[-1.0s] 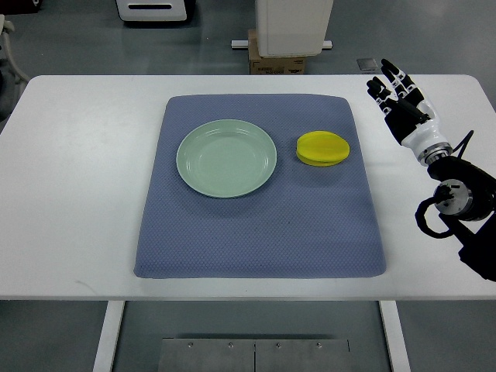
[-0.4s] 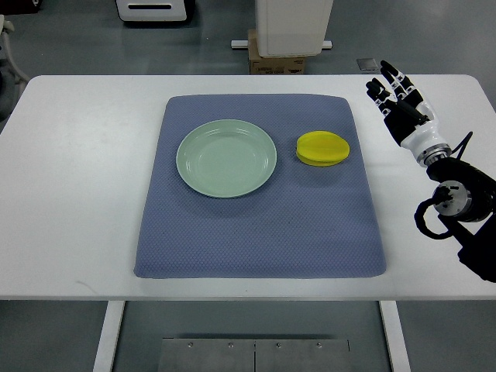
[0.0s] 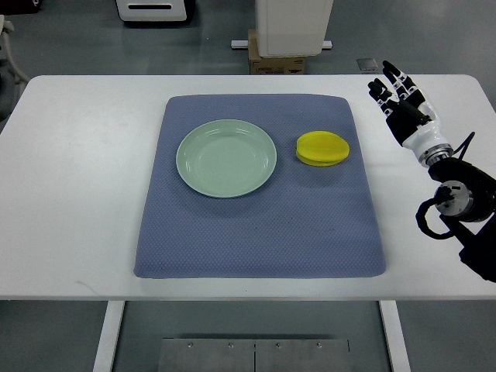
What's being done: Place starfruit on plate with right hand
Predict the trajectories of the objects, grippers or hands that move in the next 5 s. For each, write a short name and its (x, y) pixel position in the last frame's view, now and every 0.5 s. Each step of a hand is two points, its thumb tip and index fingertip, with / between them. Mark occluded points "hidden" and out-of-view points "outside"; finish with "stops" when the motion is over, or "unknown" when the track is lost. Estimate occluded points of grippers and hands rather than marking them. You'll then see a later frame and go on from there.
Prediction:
right robot hand: (369, 84)/(384, 62) (369, 84)/(384, 62) (376, 87)/(391, 66) (395, 81)/(416, 64) (394, 71)/(415, 53) (336, 80)/(350, 46) (321, 118)/(318, 76) (315, 154)/(301, 110) (311, 168)/(295, 128) (309, 169)/(294, 130) (312, 168)/(298, 131)

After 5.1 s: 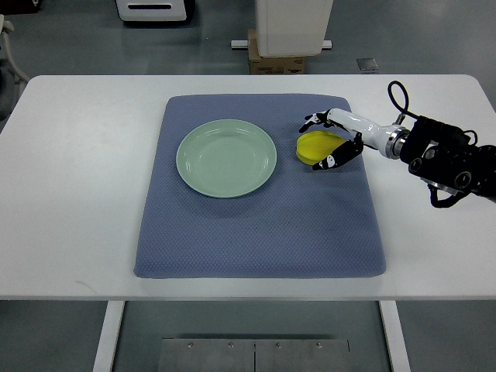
yellow starfruit: (322, 148) (324, 148) (325, 145) (319, 122) (311, 96) (259, 106) (235, 128) (246, 139) (246, 145) (245, 157) (244, 166)
right robot hand: (312, 167)/(299, 131) (317, 167)/(305, 135) (314, 157)/(306, 131) (308, 133)/(300, 107) (301, 109)/(291, 78) (251, 120)/(237, 89) (227, 141)/(214, 112) (238, 151)/(226, 123) (238, 158)/(225, 130) (234, 151)/(221, 115) (249, 120)/(246, 77)

